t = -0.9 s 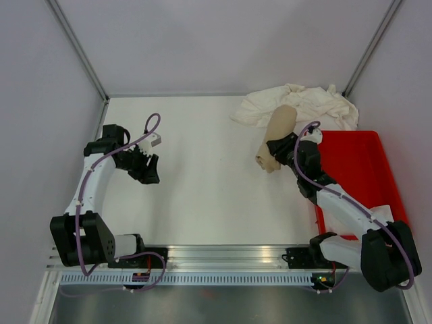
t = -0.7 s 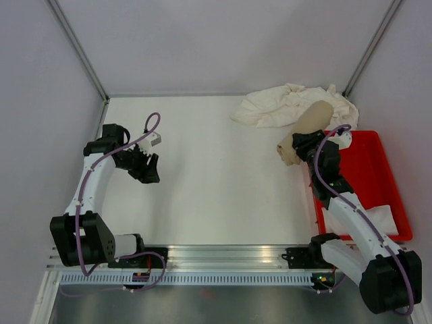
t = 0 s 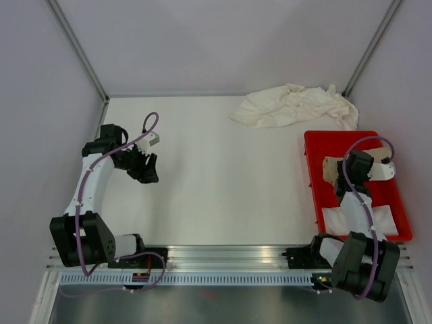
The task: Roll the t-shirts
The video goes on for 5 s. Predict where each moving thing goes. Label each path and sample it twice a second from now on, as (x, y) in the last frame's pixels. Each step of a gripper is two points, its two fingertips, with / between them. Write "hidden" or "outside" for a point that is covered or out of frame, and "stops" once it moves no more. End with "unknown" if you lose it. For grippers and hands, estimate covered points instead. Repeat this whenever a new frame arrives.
rolled tan t-shirt: (356, 164) (346, 163) (344, 151) (343, 149) stops
robot's right gripper: (345, 161)/(347, 168) (336, 159)/(337, 166) (334, 147)/(336, 153) (332, 141)/(333, 151) (333, 137)/(338, 154) (333, 143)/(341, 160) (328, 165)/(328, 165) (320, 157)/(320, 157) (327, 161)/(327, 161) (356, 156)/(356, 156) (361, 156)/(361, 156)

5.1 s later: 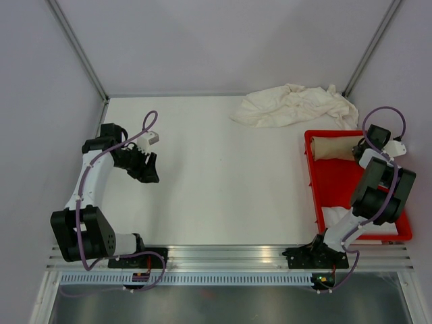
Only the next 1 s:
robot's right gripper: (361, 156)/(361, 156) (355, 141)/(356, 142) (324, 151)/(339, 166)

